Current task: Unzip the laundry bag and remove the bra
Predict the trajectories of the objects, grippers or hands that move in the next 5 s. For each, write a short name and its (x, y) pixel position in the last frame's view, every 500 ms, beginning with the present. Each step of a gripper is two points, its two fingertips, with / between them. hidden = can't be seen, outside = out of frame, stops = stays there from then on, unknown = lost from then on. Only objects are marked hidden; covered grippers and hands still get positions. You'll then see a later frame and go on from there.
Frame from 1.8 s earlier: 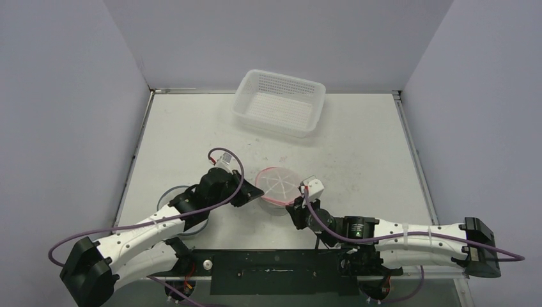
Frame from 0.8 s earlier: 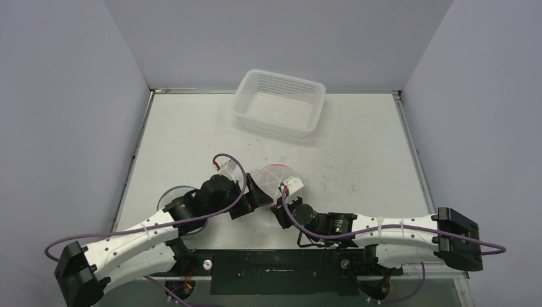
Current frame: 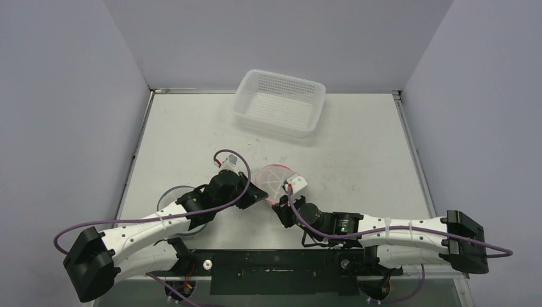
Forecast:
pink-trimmed mesh laundry bag: (276, 187) (277, 187) (281, 184) (281, 183) (276, 183) (270, 183) (270, 183) (277, 183) (299, 180) (291, 180) (288, 181)
robot's left gripper: (265, 194)/(266, 194) (263, 192)/(265, 191) (266, 184)/(273, 180) (257, 195)/(274, 188) (264, 205)/(283, 195) (266, 199)/(271, 195) (270, 191)/(271, 190) (273, 188)/(275, 187) (287, 179)/(293, 176) (269, 187)/(285, 181) (275, 196)/(291, 190)
robot's right gripper: (273, 206)/(275, 205) (284, 207)/(286, 206) (289, 207)/(291, 206) (279, 207)/(281, 205) (271, 206)/(272, 205) (272, 205)/(273, 204) (279, 200)/(281, 198) (293, 198)/(294, 197) (291, 203)/(293, 202) stops

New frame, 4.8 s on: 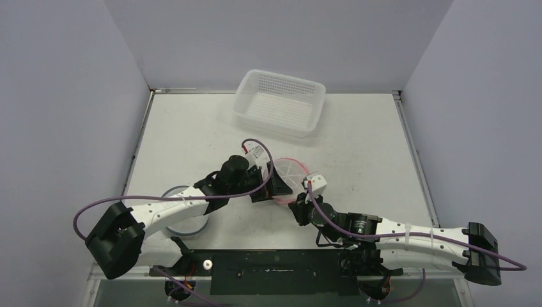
pink-trimmed mesh laundry bag: (289, 181) (288, 181) (290, 180) (290, 180) (288, 180) (284, 180) (282, 182) (281, 183) (281, 186) (276, 177) (257, 195)
robot's left gripper: (275, 195)/(292, 190) (278, 194)/(283, 192) (281, 192)/(282, 192) (279, 190)/(280, 189) (278, 191)/(279, 190) (277, 195)/(278, 194) (274, 189)/(280, 181) (251, 195)/(264, 189) (244, 197)/(257, 191) (230, 190)/(245, 185) (205, 170)/(222, 166)
robot's right gripper: (289, 204)/(291, 203) (290, 203)/(292, 202) (293, 203)/(295, 202) (297, 203)/(299, 202) (298, 203)/(303, 202) (296, 197)/(314, 201) (294, 187)/(311, 193) (287, 181)/(302, 189) (286, 187)/(298, 194) (272, 175)/(274, 175) (263, 191)/(264, 190)

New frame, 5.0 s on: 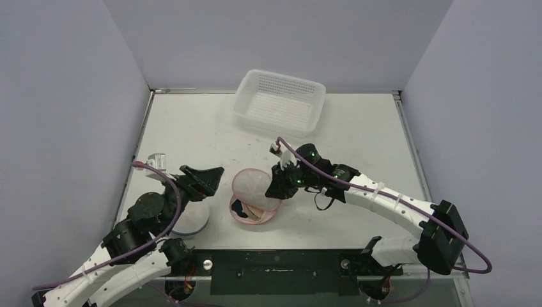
pink-trimmed mesh laundry bag: (256, 196) (269, 191) (270, 190) (271, 189) (263, 187) (261, 189) (265, 191) (271, 192) (275, 187) (284, 175) (290, 178)
beige bra: (255, 209) (262, 200) (264, 198) (267, 195) (264, 191) (263, 189) (262, 190) (261, 192) (265, 193) (276, 184) (283, 187)
navy garment: (244, 208) (253, 199) (255, 196) (257, 192) (256, 188) (254, 187) (252, 189) (249, 193) (252, 194) (261, 185) (267, 186)
robot's left gripper: (206, 171)/(223, 167) (227, 185)/(248, 184) (227, 184)/(244, 181) (243, 183)/(244, 183) (248, 179)/(249, 179) (248, 179)/(249, 178) (237, 186)/(239, 186) (235, 192)/(236, 192) (237, 196)/(238, 196) (245, 189)/(247, 188) (253, 180)/(254, 180)
robot's right gripper: (267, 194)/(268, 192) (286, 202)/(298, 193) (294, 200)/(309, 190) (290, 200)/(303, 192) (270, 195)/(289, 185) (269, 180)/(290, 174) (294, 176)/(316, 179) (301, 189)/(318, 198) (308, 181)/(310, 182) (320, 159)/(322, 159) (330, 161)/(332, 161)

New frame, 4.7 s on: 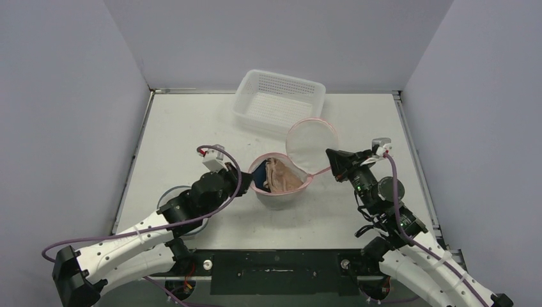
pink-trimmed mesh laundry bag: (290, 167) (291, 185) (295, 190) (296, 190) (298, 190) (299, 189) (299, 188) (299, 188) (299, 189) (298, 192) (297, 195)
beige bra: (284, 176) (283, 192) (286, 191) (287, 192) (287, 193) (287, 193) hidden hidden hidden (284, 194) (276, 193)
navy garment: (268, 176) (268, 191) (272, 191) (273, 190) (274, 191) (274, 192) (274, 192) (274, 192) (274, 193) (276, 197) (279, 199)
robot's left gripper: (251, 175)/(252, 174) (252, 191)/(253, 191) (257, 187)/(258, 186) (259, 189)/(260, 189) stops
robot's right gripper: (328, 149)/(330, 149) (332, 177)/(334, 177) (331, 165)/(351, 167) (272, 201)/(289, 192) (270, 201)/(290, 193) (284, 194)/(287, 193) (274, 196)/(293, 191) (274, 196)/(292, 191) (284, 192)/(288, 191) (286, 195)/(289, 194) (279, 204)/(281, 202)

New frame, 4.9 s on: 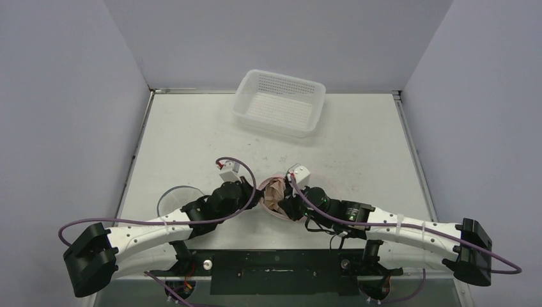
beige bra: (276, 194) (273, 187) (283, 156) (303, 113) (328, 100) (313, 94) (304, 96) (300, 103) (296, 111) stops
robot's left gripper: (261, 192)/(262, 192) (261, 190)/(262, 189) (259, 190)/(262, 189) (249, 191)/(263, 187) (237, 184)/(257, 179) (231, 184)/(250, 178) (231, 186)/(251, 180) (231, 187)/(251, 181) (231, 187)/(251, 181) (231, 187)/(251, 181) (235, 181)/(255, 178)
robot's right gripper: (279, 203)/(282, 201) (277, 199)/(279, 197) (280, 174)/(282, 170) (303, 121)/(307, 120) (315, 89)/(319, 89) (297, 90)/(301, 90) (292, 99)/(294, 98) (286, 110)/(288, 109) (284, 119)/(289, 116) (272, 106)/(294, 99) (281, 103)/(306, 98)

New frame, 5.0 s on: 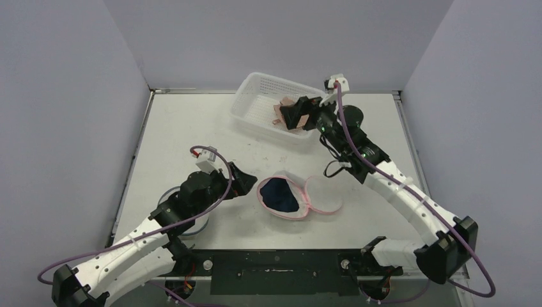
robot's left gripper: (236, 181)/(256, 177) (251, 185)/(270, 185) (255, 188)/(266, 187) (260, 191)/(261, 191) (256, 190)/(260, 189) (253, 194)/(254, 194) (252, 196)/(253, 196) (252, 197)/(253, 196) (253, 198)/(254, 197) (260, 198)/(261, 198) (262, 200)/(263, 200)
robot's right gripper: (280, 108)/(305, 102) (289, 189)/(301, 182) (278, 212)/(288, 205) (274, 220)/(286, 209) (264, 202)/(284, 191) (264, 202)/(283, 192) (257, 202)/(274, 194) (260, 198)/(268, 195) (279, 194)/(281, 193) (278, 200)/(294, 196) (268, 210)/(292, 202)

